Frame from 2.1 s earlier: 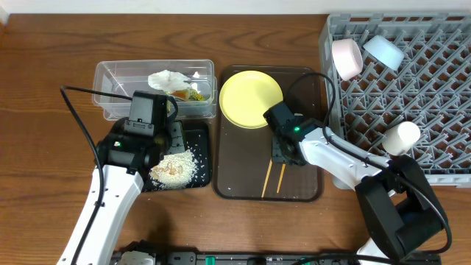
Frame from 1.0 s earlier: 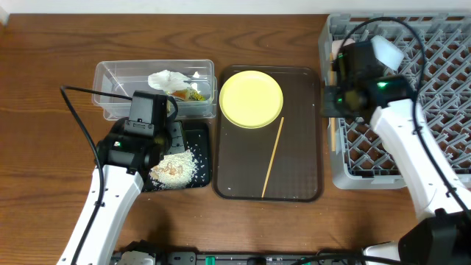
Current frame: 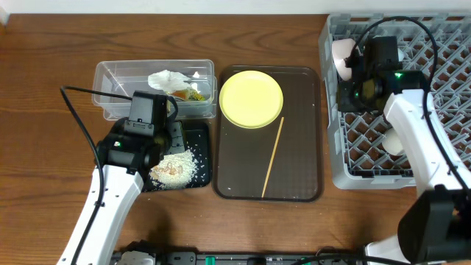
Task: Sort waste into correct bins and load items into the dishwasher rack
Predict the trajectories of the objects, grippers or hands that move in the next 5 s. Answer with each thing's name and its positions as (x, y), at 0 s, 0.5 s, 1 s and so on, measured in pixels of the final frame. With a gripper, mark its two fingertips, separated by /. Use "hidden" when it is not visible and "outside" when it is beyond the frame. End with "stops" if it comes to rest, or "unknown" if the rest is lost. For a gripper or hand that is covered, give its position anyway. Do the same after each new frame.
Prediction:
wooden chopstick: (273, 157) (273, 157) (273, 157) (297, 142) (322, 128) (346, 113) (346, 116) (345, 120) stops
yellow plate: (251, 99) (251, 99) (251, 99) (251, 99) (251, 99) (251, 99) (251, 99) (250, 99) (255, 102) (282, 100) (380, 75)
robot's right gripper: (339, 100)/(347, 100) (278, 132)/(291, 130) (271, 153)/(281, 153) (290, 150)/(290, 150) (340, 95)/(340, 95) (344, 101)/(353, 101) (321, 83)/(335, 82) (279, 103)/(294, 102) (278, 110)/(279, 110) (313, 89)/(313, 89) (435, 66)/(435, 66)

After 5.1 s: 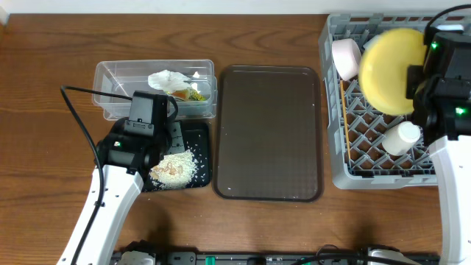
yellow plate: (394, 71) (394, 93) (377, 102) (376, 99) (377, 95) stops
robot's left gripper: (159, 138)/(180, 134) (159, 137)/(180, 134) (158, 138)/(182, 134) (153, 132)/(182, 129) (145, 158)/(179, 156) (142, 171)/(178, 169) stops
robot's right gripper: (445, 71)/(445, 71) (432, 88)/(432, 88) (378, 86)/(406, 86) (352, 88)/(383, 91) (339, 118)/(375, 121) (343, 146)/(382, 149) (344, 148)/(382, 151) (351, 139)/(392, 139) (351, 146)/(393, 144) (347, 151)/(388, 149) (347, 151)/(388, 149)

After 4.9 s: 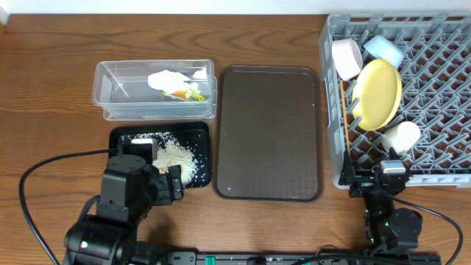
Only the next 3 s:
robot's left gripper: (142, 171)/(178, 169) (141, 173)/(177, 171) (136, 155)/(170, 152) (138, 151)/(172, 152) stops

